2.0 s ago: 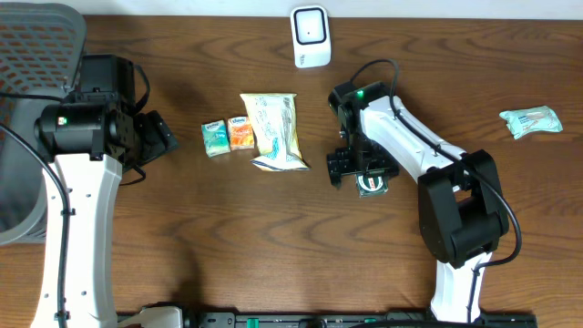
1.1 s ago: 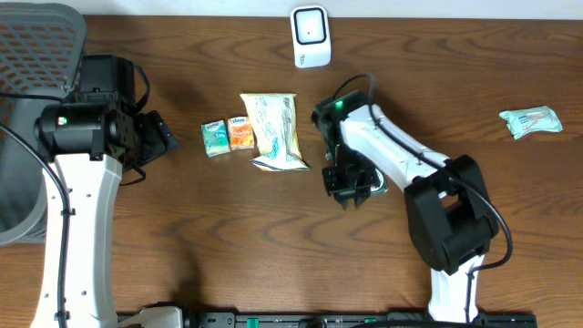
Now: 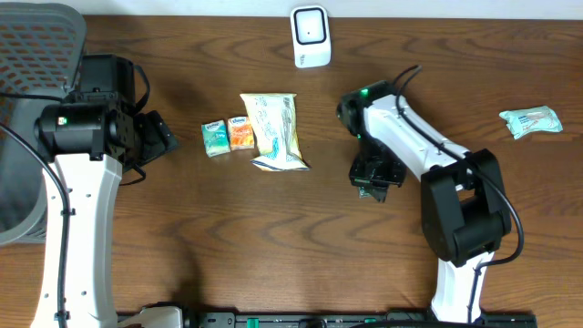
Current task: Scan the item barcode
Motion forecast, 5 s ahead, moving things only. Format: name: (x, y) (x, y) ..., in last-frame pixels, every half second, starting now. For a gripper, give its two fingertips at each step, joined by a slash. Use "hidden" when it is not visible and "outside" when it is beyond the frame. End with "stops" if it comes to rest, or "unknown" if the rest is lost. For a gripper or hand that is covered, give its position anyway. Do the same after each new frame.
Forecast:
small dark green packet with round logo: (372, 182) (372, 182) (372, 182) (372, 182) (369, 180) (352, 164) (342, 154) stops
robot's right gripper: (382, 200)/(382, 200) (382, 200)/(382, 200) (383, 207)/(383, 207) (382, 202)/(382, 202) (380, 198)/(380, 198) (371, 170)/(371, 170) (356, 148)/(357, 148) (332, 136)/(369, 143) (323, 140)/(364, 144) (324, 155)/(357, 155) (326, 155)/(355, 156)

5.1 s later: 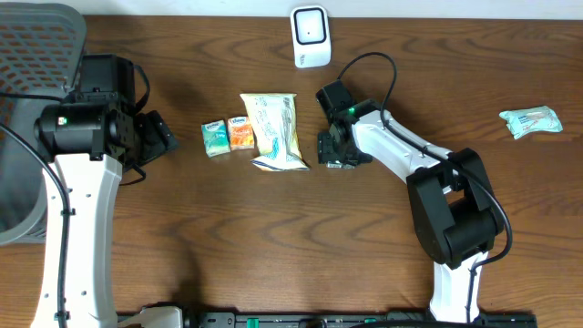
small dark green packet with round logo: (339, 153) (342, 154) (333, 136) hidden hidden hidden (312, 11) (313, 14) (313, 18) hidden (487, 55)
robot's right gripper: (326, 156)/(355, 156) (331, 156)/(352, 156) (322, 140)/(344, 140) (313, 97)/(335, 97) (308, 50)/(330, 51) (301, 1)/outside (304, 8)/(326, 7) (308, 13)/(330, 13) (308, 22)/(329, 21) outside/(427, 3) (499, 50)/(523, 59)

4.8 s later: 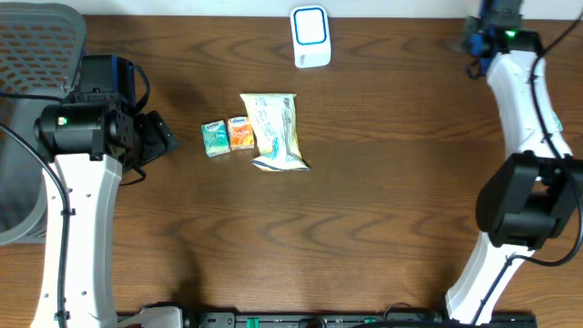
small dark green packet with round logo: (469, 36) (523, 91) (509, 104) stops
robot's right gripper: (476, 36)/(500, 44) (518, 77)/(543, 88) (511, 84)/(550, 103) (481, 84)/(517, 106) (420, 78)/(452, 99) (337, 97)/(375, 102) (291, 118)/(329, 113) (280, 118)/(319, 112) (279, 120)/(309, 116) (271, 113)/(308, 109) (282, 118)/(304, 115)

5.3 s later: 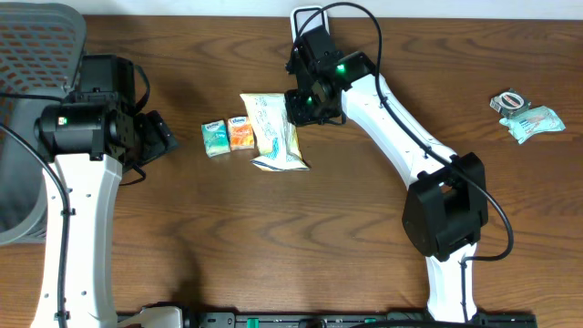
white snack bag: (274, 131) (274, 131) (276, 131) (278, 131) (293, 131) (307, 131) (307, 131) (314, 139) (325, 152) (335, 159) (343, 162)
robot's right gripper: (290, 118)/(297, 117) (284, 121)/(284, 121) (277, 116)/(277, 116) (276, 136)/(276, 136) (328, 149)/(328, 149) (333, 126)/(333, 126) (305, 79)/(305, 79) (309, 125)/(309, 125) (332, 151)/(332, 151) (336, 132)/(336, 132) (330, 166)/(330, 166)

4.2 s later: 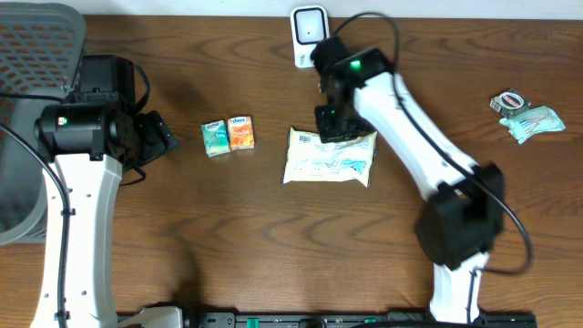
white snack bag: (330, 157) (338, 160) (347, 164) (353, 167) (353, 166) (353, 166) (355, 166) (366, 168) (368, 169) (363, 166) (356, 163)
robot's right gripper: (337, 137)/(337, 137) (324, 140)/(324, 140) (358, 166)/(367, 166) (380, 161)/(395, 163) (328, 157)/(344, 157) (300, 177)/(317, 173) (374, 169)/(383, 169) (398, 173)/(416, 175) (380, 167)/(403, 169) (353, 161)/(378, 163) (348, 146)/(375, 147)

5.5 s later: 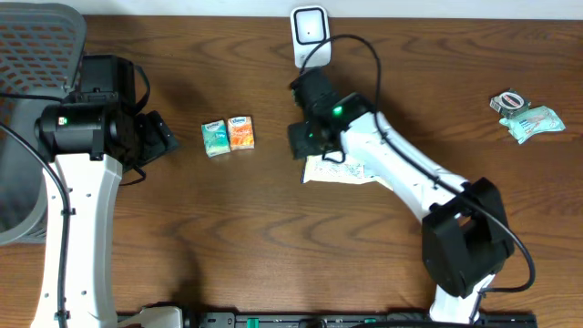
white snack bag: (350, 159) (350, 159) (350, 159) (350, 159) (347, 152) (344, 145) stops
robot's right gripper: (294, 146)/(320, 141) (311, 172)/(337, 169) (356, 180)/(385, 177) (376, 190)/(378, 190) (382, 176)/(385, 176) (377, 136)/(389, 139) (327, 117)/(352, 118) (299, 145)/(325, 141) (320, 169)/(345, 165) (329, 171)/(355, 167) (321, 142)/(356, 137)

